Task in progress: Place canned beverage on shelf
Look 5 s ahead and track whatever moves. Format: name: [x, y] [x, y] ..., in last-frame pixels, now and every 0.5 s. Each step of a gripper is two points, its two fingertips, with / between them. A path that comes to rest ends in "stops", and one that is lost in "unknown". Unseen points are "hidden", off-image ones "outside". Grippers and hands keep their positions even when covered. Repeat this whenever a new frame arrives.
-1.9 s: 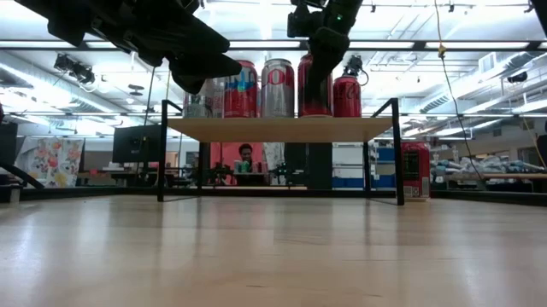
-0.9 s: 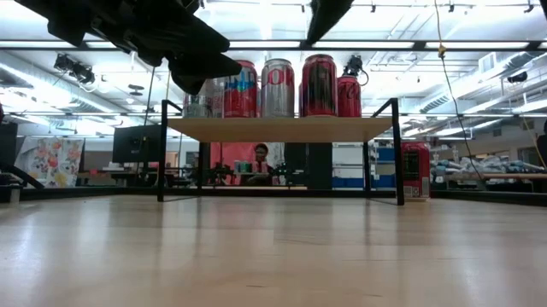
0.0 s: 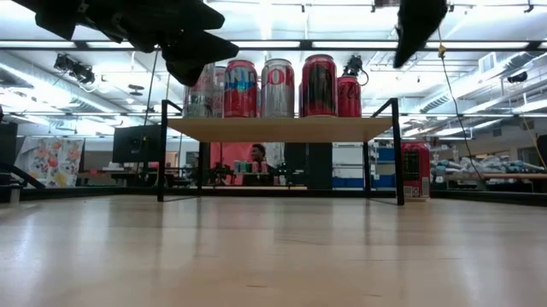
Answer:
red Coca-Cola Zero can: [414, 171] [414, 171] [414, 171] [414, 171] [414, 168] [416, 161] [422, 139] [415, 123] [392, 139] [364, 151] [342, 155]
robot's left gripper: [235, 49]/[220, 22] [235, 49]/[220, 24] [236, 53]/[221, 29] [233, 56]/[218, 30] [231, 53]/[215, 26] [231, 52]/[215, 26] [231, 52]/[215, 26] [233, 51]/[217, 24] [234, 47]/[219, 21] [232, 54]/[216, 28] [262, 111]/[266, 102]
robot's right gripper: [394, 65]/[392, 66] [395, 114]/[401, 110] [398, 143]/[401, 139] [399, 145]/[406, 143] [410, 162]/[415, 160] [412, 150]/[418, 149] [424, 128]/[430, 130] [420, 101]/[420, 112] [408, 119]/[387, 126] [385, 139]/[348, 144] [351, 133]/[323, 133]

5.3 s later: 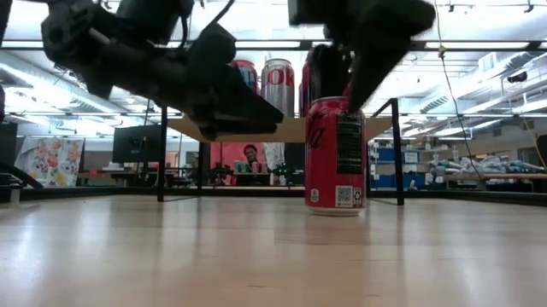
red Coca-Cola Zero can: [336, 156] [340, 156] [343, 155] [347, 155] [342, 156] [338, 156] [338, 156] [338, 156] [336, 156] stops
robot's left gripper: [275, 128]/[280, 119] [297, 139]/[308, 129] [303, 155]/[315, 148] [298, 154]/[309, 147] [294, 150]/[307, 145] [303, 146]/[313, 139] [288, 158]/[301, 156] [293, 153]/[306, 149] [296, 160]/[306, 155] [291, 166]/[298, 162] [292, 153]/[298, 148]
robot's right gripper: [354, 119]/[323, 123] [375, 127]/[348, 117] [374, 146]/[354, 128] [384, 127]/[366, 115] [380, 145]/[363, 136] [358, 151]/[345, 135] [378, 131]/[361, 124] [362, 139]/[348, 132] [367, 152]/[354, 137] [363, 107]/[339, 115] [330, 96]/[313, 108]

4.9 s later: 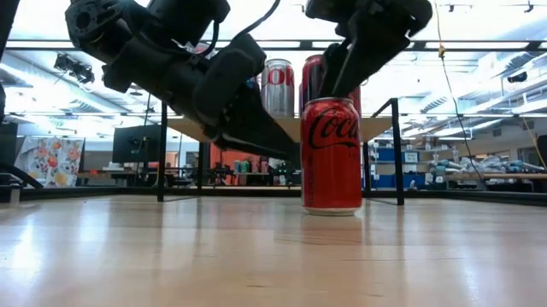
red Coca-Cola Zero can: [331, 157] [333, 156] [339, 141] [360, 79] [365, 71] [354, 82] [353, 86] stops
robot's left gripper: [290, 157]/[295, 152] [289, 156]/[296, 152] [287, 160]/[293, 156] [287, 160]/[293, 156] [289, 158]/[296, 154] [288, 159]/[294, 155] [288, 159]/[294, 155] [288, 159]/[294, 155] [287, 157]/[292, 154] [256, 50]/[253, 32] [193, 14]/[190, 3]
robot's right gripper: [337, 98]/[319, 109] [326, 131]/[308, 138] [324, 148]/[310, 150] [348, 59]/[338, 71] [351, 58]/[346, 66] [343, 82]/[340, 88] [340, 83]/[338, 90] [348, 88]/[344, 95] [346, 51]/[345, 62] [363, 12]/[362, 30] [392, 14]/[388, 34]

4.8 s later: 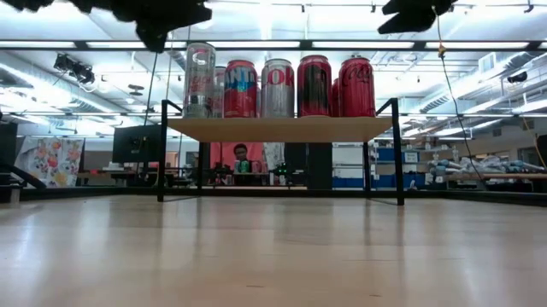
robot's left gripper: [216, 12]/outside [168, 19]/[165, 13] [142, 37]/[142, 37] [139, 50]/[139, 50] [145, 41]/[145, 41] stops
robot's right gripper: [379, 13]/[376, 32] [411, 23]/[408, 44] [413, 20]/[413, 47] [417, 37]/[413, 65] [418, 38]/[417, 68] stops

